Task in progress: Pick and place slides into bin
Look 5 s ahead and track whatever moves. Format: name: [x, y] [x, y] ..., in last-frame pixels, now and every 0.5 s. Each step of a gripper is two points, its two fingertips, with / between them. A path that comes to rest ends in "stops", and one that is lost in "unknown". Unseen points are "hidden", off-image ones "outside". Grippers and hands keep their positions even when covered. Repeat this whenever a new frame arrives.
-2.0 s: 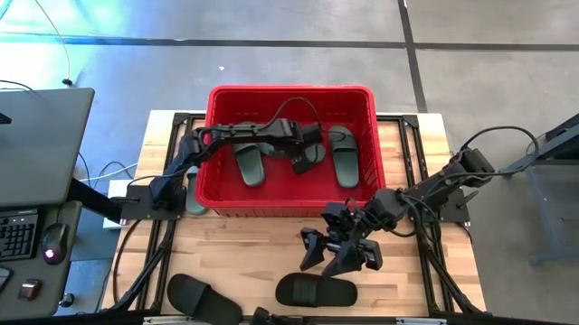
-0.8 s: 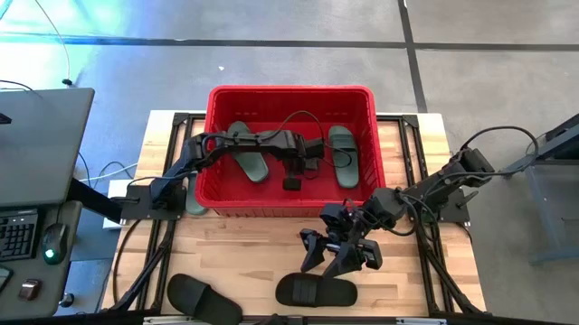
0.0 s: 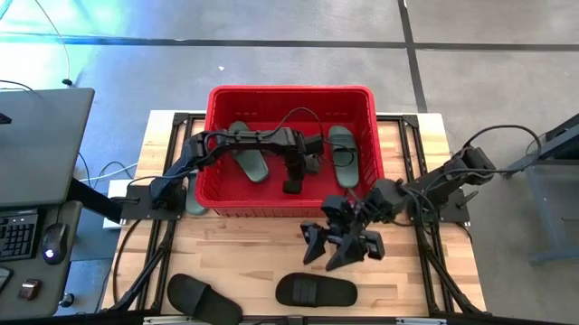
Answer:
robot's left gripper: [300, 181]/[300, 181] [306, 182]/[306, 185] [308, 184]/[305, 194] [310, 187]/[307, 196] [298, 150]/[293, 161] [281, 121]/[278, 136] [280, 104]/[279, 122] [276, 96]/[278, 114] stops
robot's right gripper: [326, 270]/[306, 265] [337, 261]/[315, 258] [337, 254]/[316, 252] [315, 211]/[297, 209] [295, 193]/[285, 194] [310, 165]/[314, 161] [327, 153]/[335, 147] [300, 141]/[305, 138] [287, 145]/[291, 144] [280, 144]/[284, 145] [277, 138]/[281, 139]

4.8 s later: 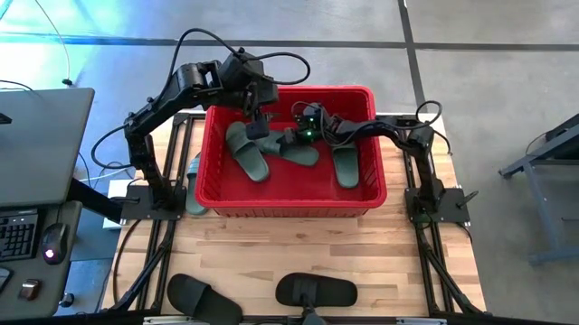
green slide sandal: [286, 147] [284, 148] [282, 148] [282, 138] [284, 126] [288, 115] [281, 136] [274, 152] [273, 153] [274, 150] [275, 147]
robot's left gripper: [276, 96]/[278, 114] [276, 96]/[278, 114] [276, 97]/[277, 115] [271, 102]/[272, 120] [271, 103]/[272, 120] [271, 103]/[271, 121] [270, 108]/[270, 126] [269, 112]/[268, 130] [272, 109]/[272, 126] [276, 106]/[275, 124] [276, 106]/[275, 124]
robot's right gripper: [277, 141]/[281, 142] [278, 138]/[279, 139] [277, 138]/[277, 138] [277, 133]/[277, 133] [279, 120]/[279, 120] [287, 100]/[287, 100] [277, 132]/[277, 132] [267, 139]/[268, 139] [267, 142]/[269, 142] [268, 141]/[270, 141] [271, 140]/[274, 141]

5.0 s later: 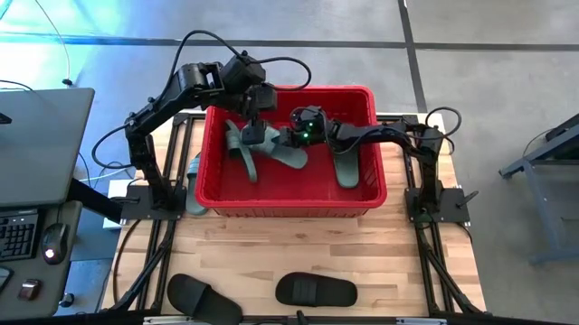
robot's right gripper: [271, 140]/[274, 141] [273, 141]/[280, 142] [286, 145]/[294, 146] [274, 158]/[281, 158] [279, 148]/[285, 148] [270, 154]/[275, 152] [271, 151]/[276, 149] [272, 151]/[275, 147] [271, 147]/[275, 144] [270, 132]/[277, 133] [267, 136]/[274, 135]

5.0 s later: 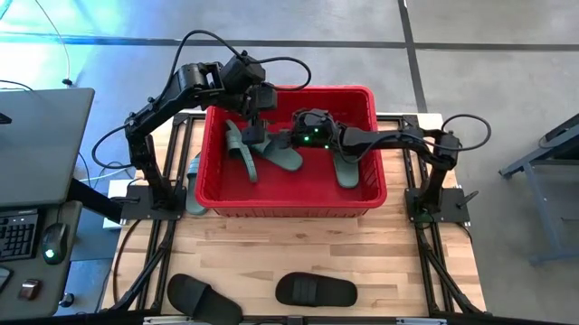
robot's left gripper: [275, 105]/[275, 123] [275, 105]/[275, 123] [283, 97]/[284, 116] [287, 95]/[288, 113] [236, 108]/[242, 128] [239, 160]/[242, 182] [256, 213]/[253, 234] [255, 246]/[252, 266] [241, 275]/[236, 295] [245, 292]/[241, 312] [249, 304]/[245, 323]
robot's right gripper: [267, 136]/[274, 135] [270, 138]/[276, 138] [272, 144]/[277, 147] [270, 145]/[271, 146] [303, 150]/[298, 143] [327, 206]/[324, 198] [330, 223]/[332, 211] [350, 240]/[360, 231] [347, 268]/[356, 258] [323, 308]/[329, 297] [306, 302]/[312, 292]

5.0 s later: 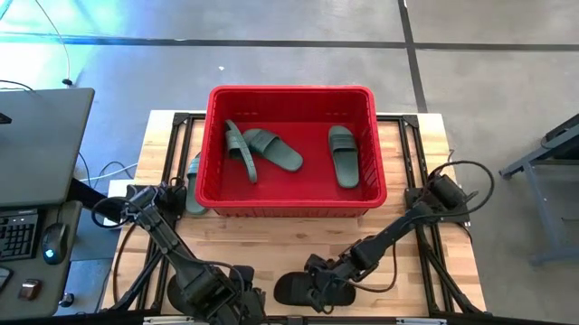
black slide sandal: [315, 290] [308, 288] [315, 273] [340, 153] [334, 140] [315, 152] [316, 164] [314, 178] stops
robot's left gripper: [249, 304]/[245, 323] [248, 304]/[244, 323] [245, 307]/outside [253, 297]/[249, 317] [264, 285]/[263, 305] [270, 281]/[271, 300] [270, 280]/[271, 300] [270, 281]/[271, 300] [270, 287]/[268, 306] [215, 300]/[217, 319] [197, 300]/[204, 316]
robot's right gripper: [306, 302]/[312, 292] [299, 300]/[300, 300] [308, 289]/[308, 289] [337, 168]/[337, 168] [321, 147]/[321, 147] [299, 161]/[299, 161] [304, 170]/[305, 169] [307, 180]/[310, 177] [305, 172]/[307, 169] [309, 148]/[310, 143] [310, 157]/[310, 152]

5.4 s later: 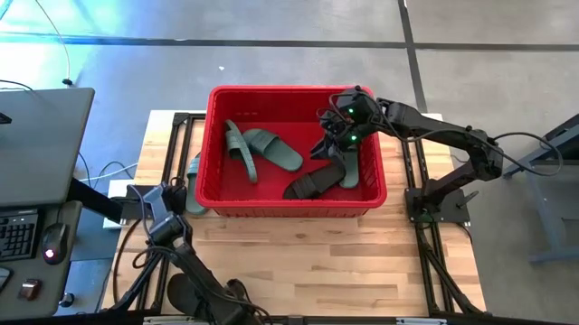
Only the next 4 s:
robot's left gripper: [198, 298]/[205, 313] [191, 305]/[199, 317] [189, 311]/[191, 314] [213, 304]/[213, 304] [212, 307]/[213, 308] [218, 315]/outside [200, 314]/outside [191, 307]/[194, 316] [189, 298]/[191, 303]
robot's right gripper: [310, 158]/[311, 153] [310, 158]/[311, 153] [310, 158]/[311, 153] [310, 158]/[311, 153] [310, 159]/[311, 154] [309, 172]/[309, 166] stops

